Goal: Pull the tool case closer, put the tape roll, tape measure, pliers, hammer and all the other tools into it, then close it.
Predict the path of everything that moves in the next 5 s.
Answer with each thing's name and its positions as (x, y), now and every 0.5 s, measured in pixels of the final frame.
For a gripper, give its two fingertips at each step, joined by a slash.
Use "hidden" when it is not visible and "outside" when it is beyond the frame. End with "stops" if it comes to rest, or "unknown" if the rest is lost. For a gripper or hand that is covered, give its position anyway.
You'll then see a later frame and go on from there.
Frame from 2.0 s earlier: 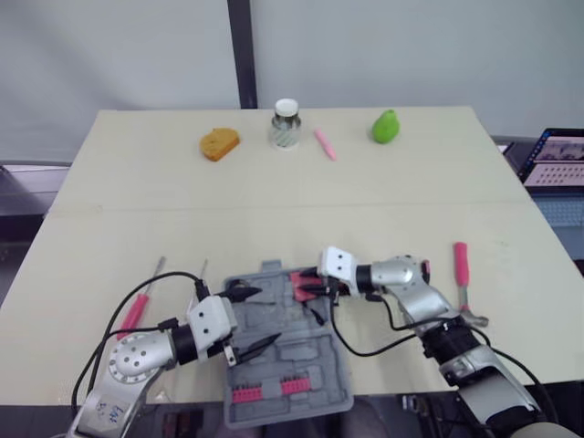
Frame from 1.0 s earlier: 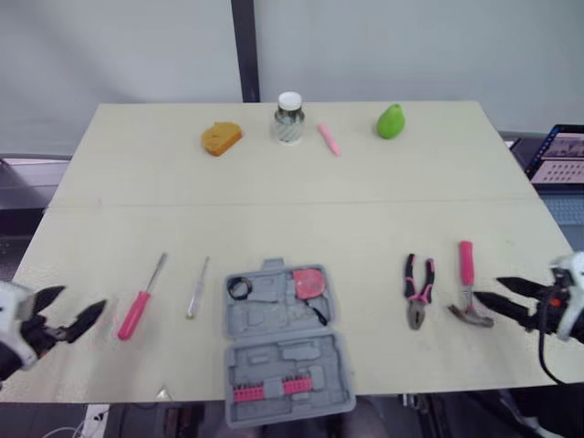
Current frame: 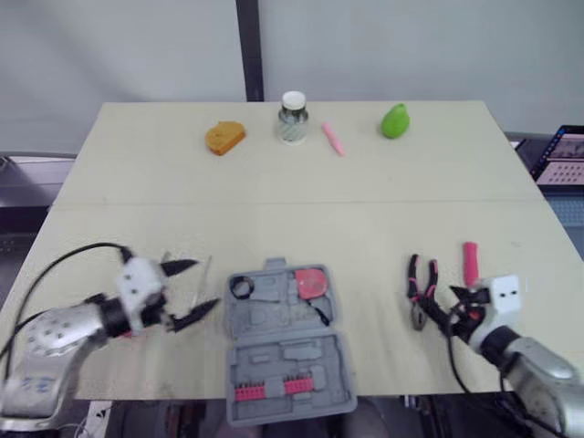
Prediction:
pink and black pliers: (416, 293) (416, 293) (416, 293) (413, 289) (378, 289) (311, 297) (273, 309) (268, 308) (266, 312) stops
left gripper: (199, 262)/(221, 298) (286, 280)/(289, 332) (296, 277)/(298, 330) (292, 275)/(298, 326) (257, 290)/(271, 337) (201, 318)/(227, 360) (187, 328)/(220, 366) (182, 328)/(218, 365) stops
right gripper: (449, 287)/(416, 297) (433, 310)/(399, 311) (425, 308)/(391, 306) (422, 306)/(404, 307) (391, 298)/(387, 307) (334, 292)/(334, 308) (301, 303)/(301, 313) (295, 302)/(295, 311) (293, 305)/(293, 314) (274, 286)/(279, 321) (246, 282)/(252, 312)

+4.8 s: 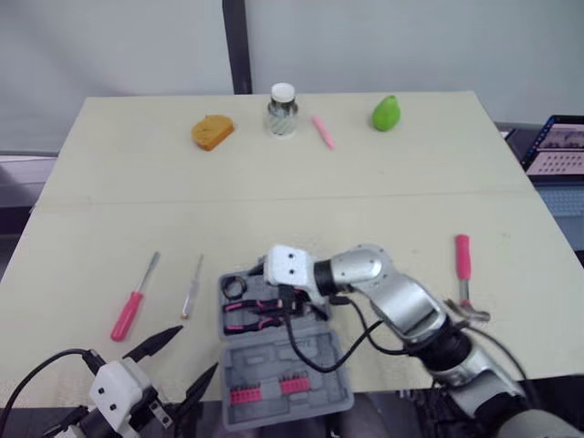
grey tool case: (286, 346) (286, 346) (286, 346) (286, 346) (286, 346) (286, 346) (286, 346) (287, 346) (290, 340) (294, 328) (297, 313)
pink and black pliers: (266, 316) (266, 316) (267, 318) (269, 318) (269, 318) (269, 318) (269, 318) (271, 316) (274, 311) (281, 300) (286, 286)
pink tape measure: (308, 285) (308, 285) (308, 285) (308, 285) (308, 285) (308, 285) (308, 285) (309, 284) (314, 281) (322, 273) (326, 262)
black tape roll: (238, 288) (238, 288) (238, 288) (238, 288) (238, 288) (238, 288) (238, 288) (240, 288) (245, 284) (255, 272) (260, 258)
left gripper: (182, 325)/(218, 362) (184, 322)/(220, 359) (186, 320)/(221, 357) (166, 303)/(202, 335) (152, 295)/(186, 323) (151, 300)/(180, 327) (150, 304)/(175, 331) (206, 333)/(212, 344) (236, 336)/(233, 341) (247, 320)/(241, 325) (252, 303)/(245, 308)
right gripper: (246, 274)/(255, 314) (245, 293)/(247, 308) (246, 303)/(246, 307) (291, 281)/(292, 286) (348, 273)/(346, 283) (394, 284)/(385, 302) (439, 296)/(423, 321) (372, 327)/(367, 337) (341, 330)/(340, 334) (339, 316)/(339, 318) (341, 303)/(341, 306)

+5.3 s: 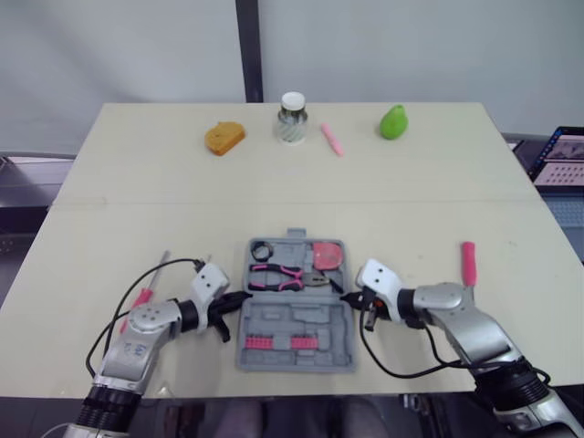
left gripper: (253, 295)/(246, 299) (249, 296)/(244, 301) (228, 297)/(228, 302) (137, 297)/(157, 299) (46, 297)/(86, 296) (54, 289)/(96, 292) (145, 281)/(182, 290) (171, 281)/(207, 288) (176, 284)/(214, 285) (183, 285)/(216, 283) (198, 283)/(206, 284)
right gripper: (340, 297)/(340, 299) (344, 298)/(344, 301) (367, 298)/(364, 301) (464, 291)/(447, 297) (560, 284)/(529, 294) (474, 246)/(449, 266) (346, 240)/(335, 278) (319, 243)/(311, 286) (317, 246)/(310, 290) (316, 248)/(310, 293) (331, 249)/(324, 293)

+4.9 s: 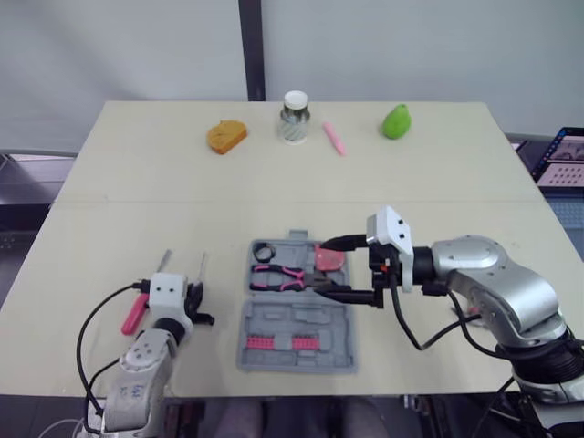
clear tester screwdriver: (198, 286) (214, 285) (245, 295) (277, 304) (290, 308) stops
left gripper: (193, 284)/(202, 283) (214, 278)/(222, 287) (243, 289)/(248, 298) (271, 300)/(275, 309) (284, 305)/(287, 313) (285, 304)/(288, 312) (287, 304)/(290, 311) (289, 304)/(291, 311) (290, 304)/(293, 311) (292, 297)/(293, 324) (281, 268)/(282, 297)
right gripper: (319, 245)/(312, 289) (377, 262)/(372, 307) (380, 267)/(377, 315) (384, 273)/(381, 323) (386, 276)/(384, 327) (387, 278)/(385, 328) (388, 280)/(386, 330) (388, 280)/(386, 330) (389, 279)/(386, 328) (387, 282)/(384, 331) (386, 274)/(383, 324)

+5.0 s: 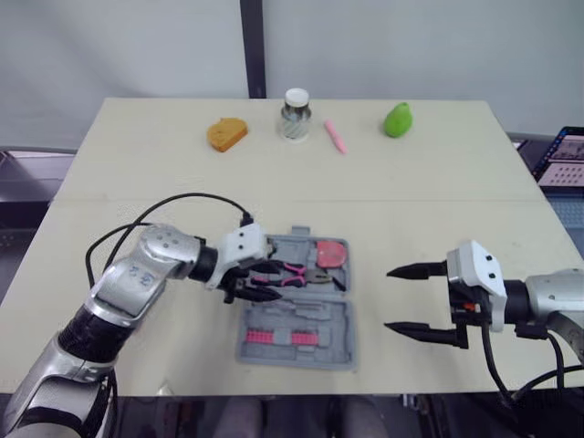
left gripper: (281, 268)/(282, 297) (283, 282)/(284, 301) (285, 296)/(286, 306) (286, 304)/(287, 308) stops

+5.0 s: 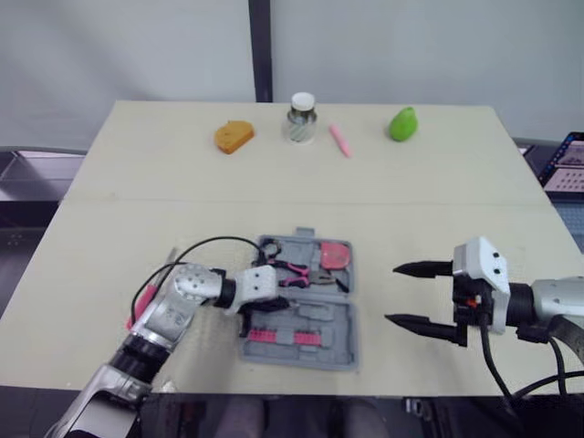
left gripper: (288, 302)/(290, 306) (170, 259)/(190, 280) (44, 291)/(85, 302) (68, 284)/(107, 295) (151, 273)/(186, 291) (280, 253)/(297, 294) (352, 244)/(358, 297) (367, 247)/(374, 301) (373, 245)/(382, 298) (375, 242)/(384, 296) (376, 240)/(385, 294)
right gripper: (392, 269)/(384, 316) (482, 269)/(459, 294) (548, 281)/(516, 291) (530, 277)/(499, 290) (435, 252)/(415, 278) (470, 278)/(449, 284) (501, 298)/(479, 295) (484, 300)/(462, 298) (478, 298)/(462, 297) (472, 300)/(461, 301) (472, 300)/(461, 301)

